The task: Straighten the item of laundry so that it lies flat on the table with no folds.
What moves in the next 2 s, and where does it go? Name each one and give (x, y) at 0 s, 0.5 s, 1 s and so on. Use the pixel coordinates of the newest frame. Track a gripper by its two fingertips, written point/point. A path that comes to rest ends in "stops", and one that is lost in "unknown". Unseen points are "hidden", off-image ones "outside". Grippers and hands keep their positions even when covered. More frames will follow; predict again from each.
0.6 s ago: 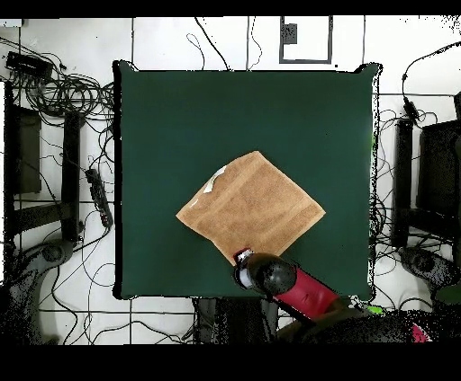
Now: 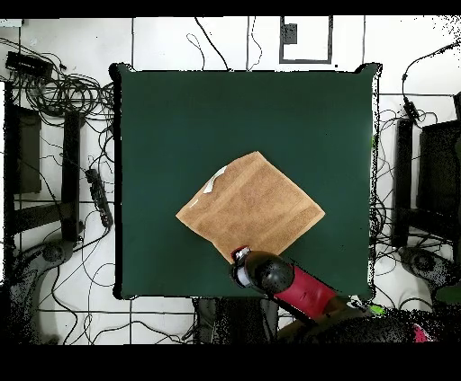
tan towel: (251, 214) (251, 214) (253, 216) (256, 220) (259, 223)
gripper: (240, 262)/(240, 262) (241, 262)/(241, 262) (247, 268)/(247, 268) (258, 275)/(258, 275) (265, 278)/(265, 278)

